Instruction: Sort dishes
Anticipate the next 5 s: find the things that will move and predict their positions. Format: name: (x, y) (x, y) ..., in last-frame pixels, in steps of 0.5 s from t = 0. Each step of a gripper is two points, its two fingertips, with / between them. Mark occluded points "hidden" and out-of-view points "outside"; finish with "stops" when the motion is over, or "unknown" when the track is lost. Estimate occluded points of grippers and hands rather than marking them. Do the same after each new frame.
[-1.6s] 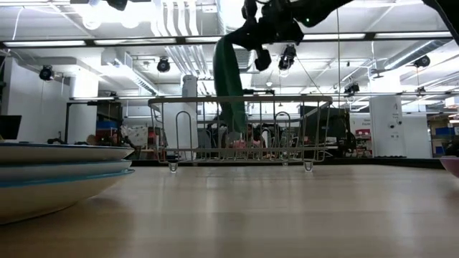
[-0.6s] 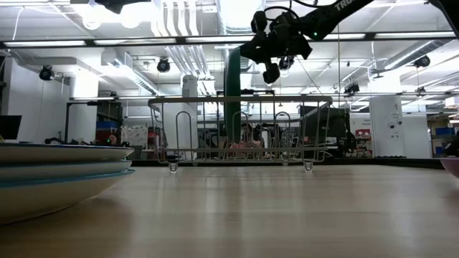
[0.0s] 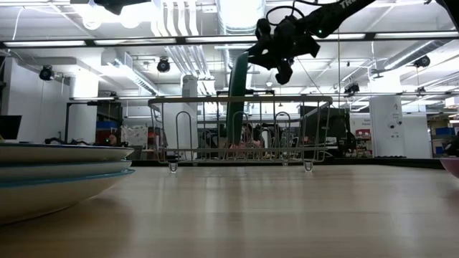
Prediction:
green plate: (237, 99) (242, 105) (247, 112) (248, 113) (247, 109) (240, 89) (239, 87) (239, 86) (241, 91) (247, 105) (253, 119)
wire dish rack: (240, 131) (237, 131) (233, 131) (233, 131) (226, 130) (230, 130) stops
left gripper: (151, 0)/(148, 0) (151, 0)/(148, 1) (151, 1)/(148, 2) (153, 11)/(151, 14) (159, 20)/(157, 23) (161, 21)/(158, 24) (161, 13)/(158, 16) (162, 5)/(158, 7) (161, 3)/(158, 4) (158, 10)/(155, 11) (156, 17)/(153, 19)
right gripper: (242, 54)/(247, 60) (246, 67)/(254, 75) (249, 81)/(260, 90) (252, 82)/(261, 92) (252, 74)/(261, 82) (251, 56)/(258, 63) (253, 62)/(259, 67) (254, 69)/(260, 71) (257, 72)/(262, 73) (260, 71)/(265, 72) (264, 70)/(269, 72)

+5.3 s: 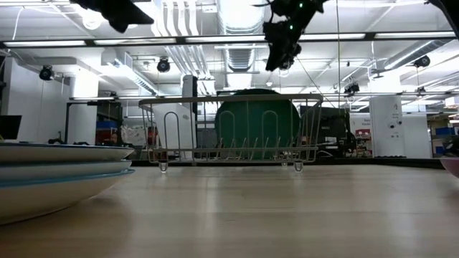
navy floral plate: (32, 158) (32, 158) (32, 158) (32, 158) (32, 158) (32, 158) (36, 150) (49, 118) (50, 108) (59, 138) (71, 134)
white plate with multicolour pattern: (30, 174) (30, 174) (30, 174) (30, 174) (30, 174) (30, 174) (31, 174) (34, 173) (37, 173) (40, 176) (45, 177)
teal patterned plate: (32, 193) (32, 193) (32, 193) (32, 193) (32, 193) (32, 193) (32, 193) (33, 193) (36, 193) (39, 195) (45, 198)
left gripper: (154, 21)/(152, 23) outside outside outside outside outside outside outside outside outside (0, 99)/(18, 111)
right gripper: (266, 70)/(271, 71) (268, 51)/(273, 53) (271, 41)/(277, 47) (275, 46)/(284, 60) (271, 58)/(283, 80) (232, 96)/(252, 125) (169, 118)/(197, 149) (137, 110)/(161, 149) (135, 118)/(136, 155) (137, 125)/(139, 139) (138, 105)/(144, 112)

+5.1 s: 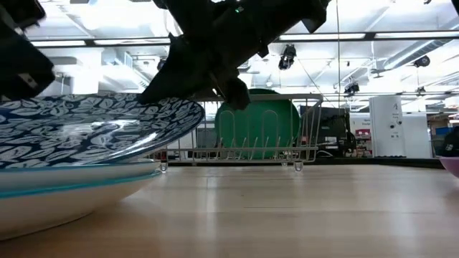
navy floral plate: (74, 132) (75, 117) (77, 106) (82, 102) (88, 98) (114, 79) (156, 50) (197, 20) (228, 31) (244, 61) (241, 95)
left gripper: (0, 99)/(18, 111) (36, 82)/(40, 89) (61, 70)/(57, 74) (70, 65)/(66, 70) (79, 60)/(75, 65) outside outside outside outside outside (105, 2)/(102, 4)
right gripper: (138, 100)/(144, 106) (129, 68)/(137, 76) (128, 43)/(137, 54) (138, 30)/(151, 47) (149, 17)/(165, 40) (166, 11)/(181, 31) (189, 9)/(199, 22) (212, 7)/(217, 12) (234, 22)/(239, 25) (244, 49)/(249, 53) (238, 75)/(243, 80)

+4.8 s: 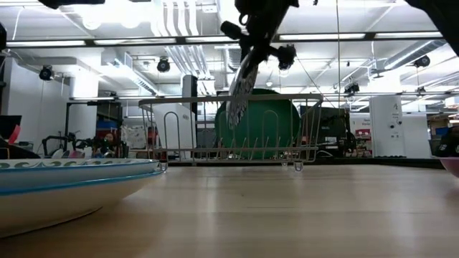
green plate: (257, 127) (257, 127) (253, 124) (250, 122) (250, 123) (251, 123) (247, 125) (241, 126) stops
navy floral plate: (243, 87) (237, 108) (237, 114) (236, 121) (239, 124) (245, 129) stops
left gripper: (105, 1)/(102, 3) (106, 3)/(103, 5) (106, 4)/(104, 6) (106, 4)/(104, 7) (106, 5)/(104, 8) (106, 6)/(104, 9) (106, 7)/(104, 11) (100, 21)/(98, 24) (89, 48)/(85, 51) outside outside
right gripper: (240, 72)/(244, 77) (236, 81)/(242, 85) (232, 88)/(243, 91) (229, 95)/(245, 98) (233, 89)/(250, 91) (246, 78)/(255, 81) (259, 59)/(264, 62) (266, 48)/(269, 50) (260, 56)/(264, 58) (243, 68)/(250, 76) (223, 78)/(236, 95)

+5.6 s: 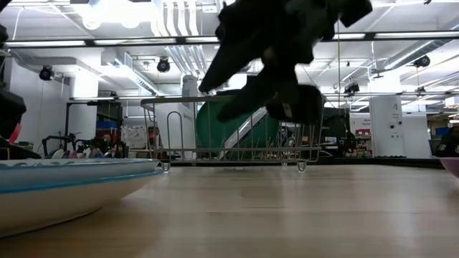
white plate with multicolour pattern: (46, 178) (47, 90) (47, 89) (43, 87) (43, 87) (35, 86) (34, 89) (41, 101) (47, 117) (161, 0) (242, 1)
teal patterned plate: (46, 199) (46, 199) (46, 199) (46, 199) (46, 199) (46, 199) (44, 198) (33, 197) (16, 198) stops
right gripper: (199, 90)/(218, 119) (160, 98)/(185, 138) (194, 70)/(222, 112) (162, 32)/(191, 87) (156, 28)/(188, 85) (86, 35)/(99, 120) (75, 66)/(69, 148) (86, 92)/(82, 146) (86, 102)/(87, 128) outside outside

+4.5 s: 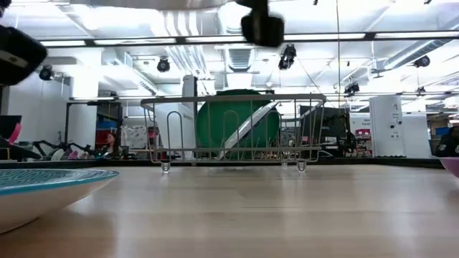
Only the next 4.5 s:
white plate with multicolour pattern: (161, 0) (242, 1) (251, 14) (260, 26) (271, 37) (287, 44) (304, 51) (311, 55) (310, 73) (309, 102)
teal patterned plate: (16, 198) (16, 198) (17, 198) (17, 198) (23, 196) (36, 190) (49, 184) (57, 181) stops
left gripper: outside (81, 87)/(77, 93) (53, 124)/(48, 129) (25, 161)/(19, 164) (23, 172)/(17, 175) (59, 144)/(54, 147) (96, 116)/(91, 120) (130, 72)/(126, 75) (143, 37)/(141, 40) (143, 35)/(140, 39)
right gripper: outside outside outside outside (277, 13)/(282, 14) (290, 22)/(296, 21) (304, 31)/(309, 28) (309, 31)/(319, 29) (305, 46)/(317, 43) (300, 75)/(311, 70)

